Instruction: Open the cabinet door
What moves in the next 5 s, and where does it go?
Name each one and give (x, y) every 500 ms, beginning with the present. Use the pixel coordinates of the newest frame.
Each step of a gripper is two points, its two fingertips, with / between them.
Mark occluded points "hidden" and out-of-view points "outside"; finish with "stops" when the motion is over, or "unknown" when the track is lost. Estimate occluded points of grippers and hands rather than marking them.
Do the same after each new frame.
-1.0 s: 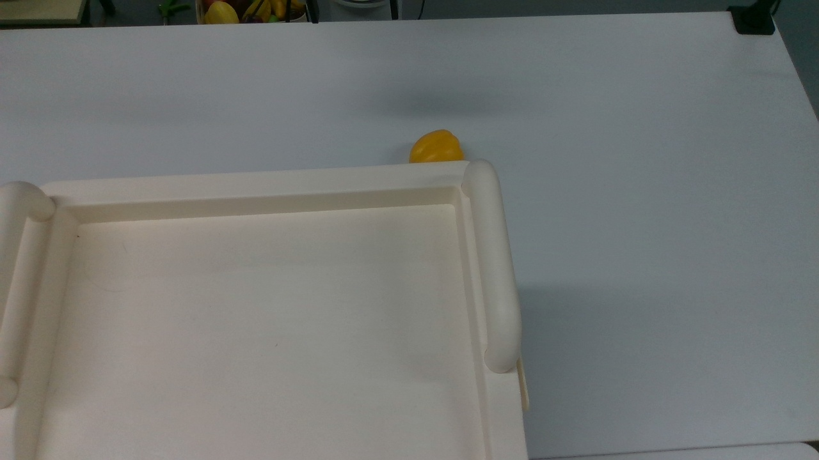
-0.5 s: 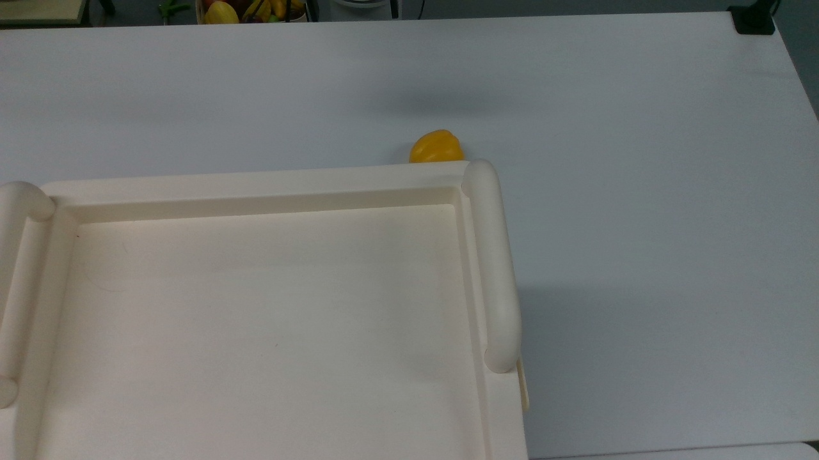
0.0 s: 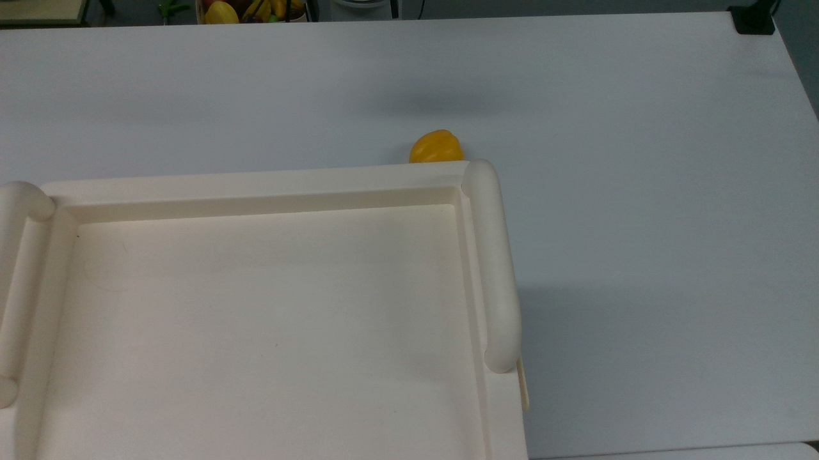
cream plastic cabinet door: hidden hidden hidden hidden hidden hidden hidden hidden (274, 181) (229, 152) (168, 136)
gripper: outside (322, 28)/(402, 22) (366, 94)/(437, 84) (379, 168)/(449, 158) (381, 213)/(448, 203) (389, 232)/(440, 225) (408, 233)/(420, 231) (402, 210)/(414, 208) (368, 135)/(380, 134) (278, 56)/(313, 57) outside

